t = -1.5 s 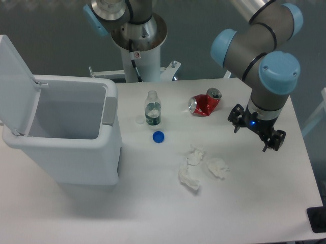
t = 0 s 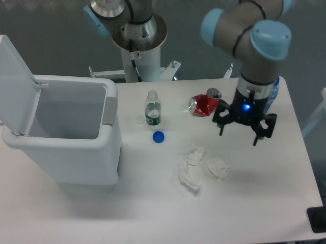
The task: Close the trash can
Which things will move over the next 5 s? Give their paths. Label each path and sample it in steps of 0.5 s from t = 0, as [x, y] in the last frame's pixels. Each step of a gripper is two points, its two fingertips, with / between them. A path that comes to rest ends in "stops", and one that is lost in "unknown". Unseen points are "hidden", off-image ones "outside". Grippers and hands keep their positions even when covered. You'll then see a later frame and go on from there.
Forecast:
white trash can lid: [11, 86] [11, 86] [11, 86] [11, 86] [11, 86] [11, 86] [11, 86] [11, 86] [12, 86] [14, 86] [20, 88]
gripper: [254, 142]/[223, 132] [207, 127]/[188, 124] [144, 94]/[135, 93] [61, 56]/[56, 54] outside outside outside outside outside outside outside

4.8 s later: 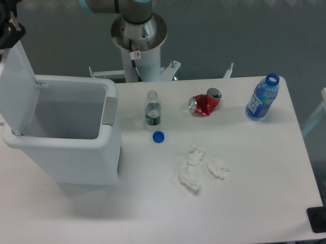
white trash can lid: [16, 86] [25, 89] [36, 92] [48, 100] [53, 103] [56, 106] [58, 108] stops
gripper: outside [9, 68]/[7, 66] [36, 79]/[34, 78] [67, 88]/[64, 87] [82, 95]/[79, 94] [92, 100]/[89, 99] [96, 108]/[93, 107] [97, 112]/[94, 110] [98, 113]/[95, 112] [98, 113]/[95, 112] [132, 113]/[101, 105]

